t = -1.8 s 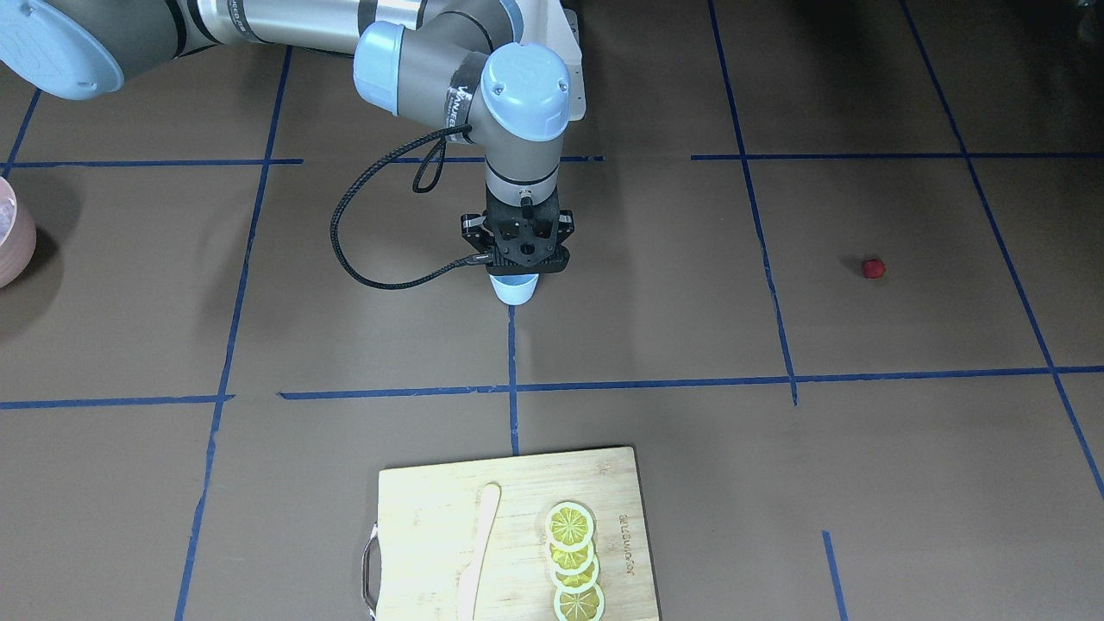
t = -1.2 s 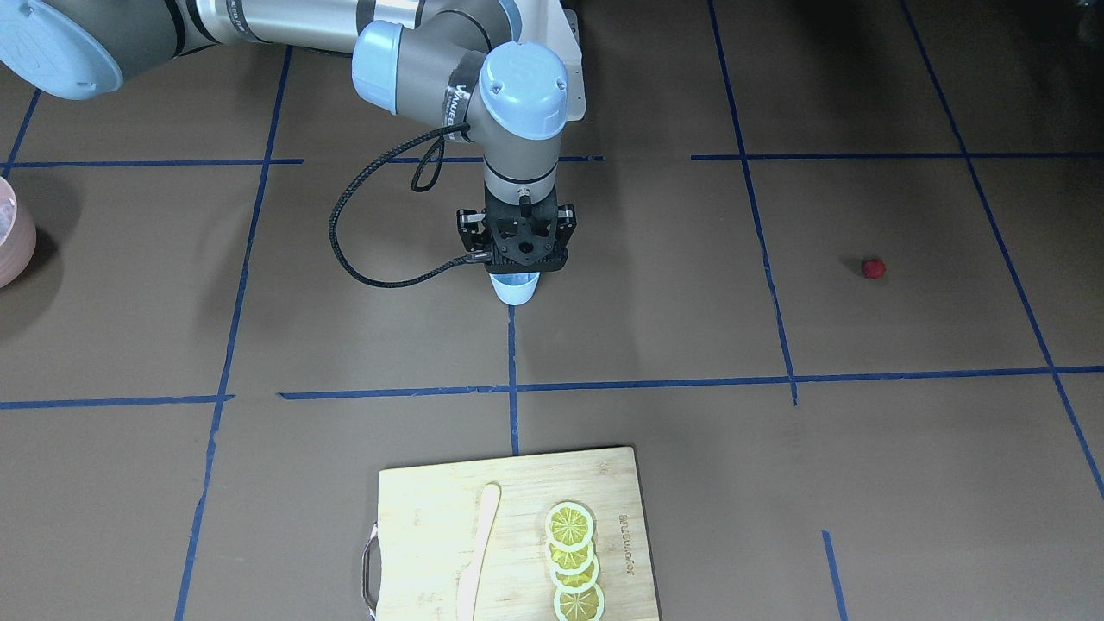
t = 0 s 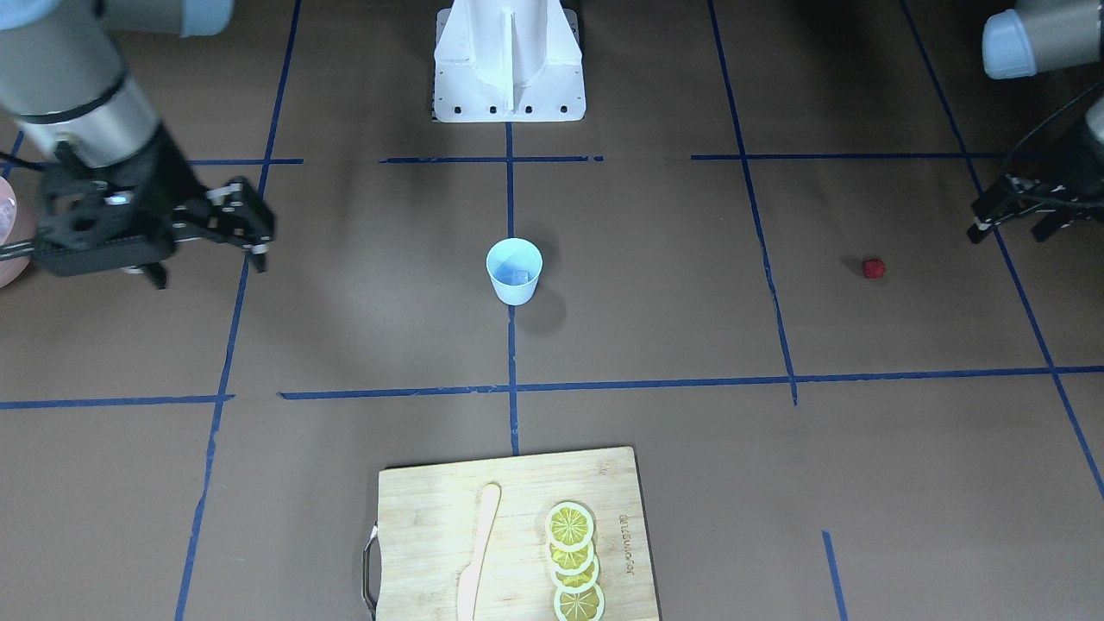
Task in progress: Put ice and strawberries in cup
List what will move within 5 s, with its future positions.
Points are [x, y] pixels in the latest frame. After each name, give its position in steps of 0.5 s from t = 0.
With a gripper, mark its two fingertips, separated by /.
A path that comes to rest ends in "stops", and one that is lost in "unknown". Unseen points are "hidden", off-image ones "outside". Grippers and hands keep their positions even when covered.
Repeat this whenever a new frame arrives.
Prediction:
red strawberry: [873, 267] [873, 267] [873, 267] hidden hidden [873, 267] [873, 267] [873, 267] [839, 256] [773, 235] [707, 214]
robot's left gripper: [1036, 239]/[974, 240] [966, 260]/[911, 267] [933, 277]/[881, 286] [909, 283]/[860, 292] [908, 277]/[860, 286] [909, 267]/[861, 275] [901, 265]/[854, 273] [887, 269]/[859, 275] [880, 266]/[862, 269] [850, 229]/[831, 233] [708, 215]/[687, 220]
robot's right gripper: [263, 269]/[173, 284] [122, 280]/[21, 300] [60, 278]/outside [52, 278]/outside [49, 278]/outside [49, 277]/outside [47, 275]/outside [43, 271]/outside [41, 269]/outside [21, 264]/outside outside

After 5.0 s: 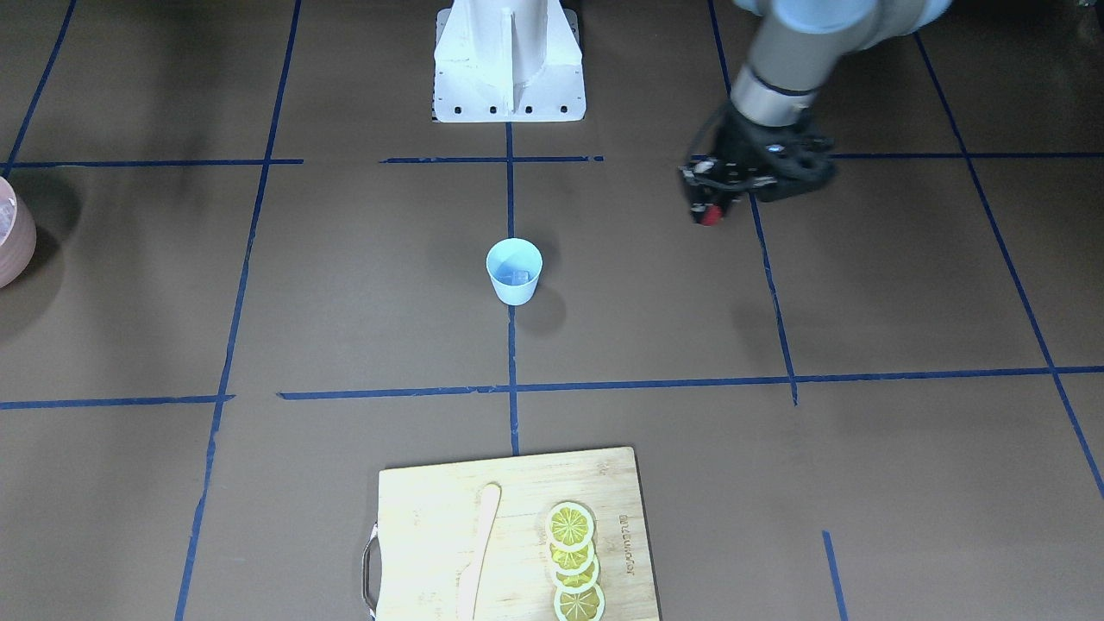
red strawberry: [709, 214] [631, 224] [553, 233] [514, 240] [515, 245] [518, 255] [522, 269] hidden [523, 271] stops
robot's left gripper: [712, 215]/[691, 220] [588, 208]/[568, 214] [530, 227]/[509, 233] [523, 240]/[502, 247] [524, 244]/[503, 250] [528, 249]/[507, 256] [539, 249]/[501, 262] [569, 262]/[514, 280] [665, 278]/[602, 295] [831, 285]/[760, 296] [1025, 297]/[945, 299]

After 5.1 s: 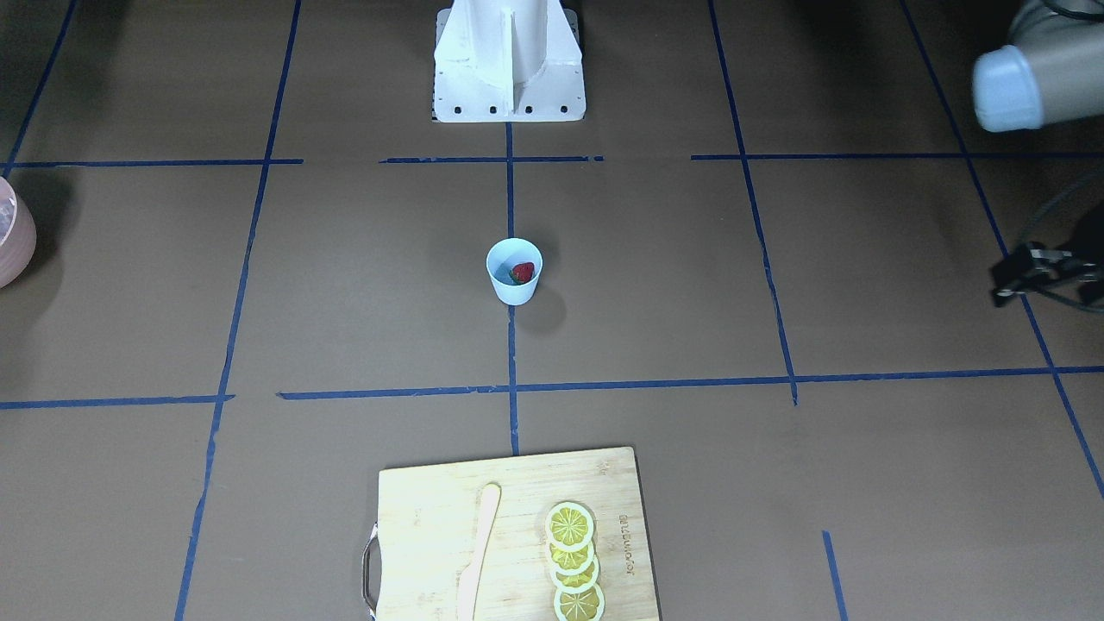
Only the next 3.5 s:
robot's left gripper: [1076, 300]/[995, 301] outside outside outside outside outside stops

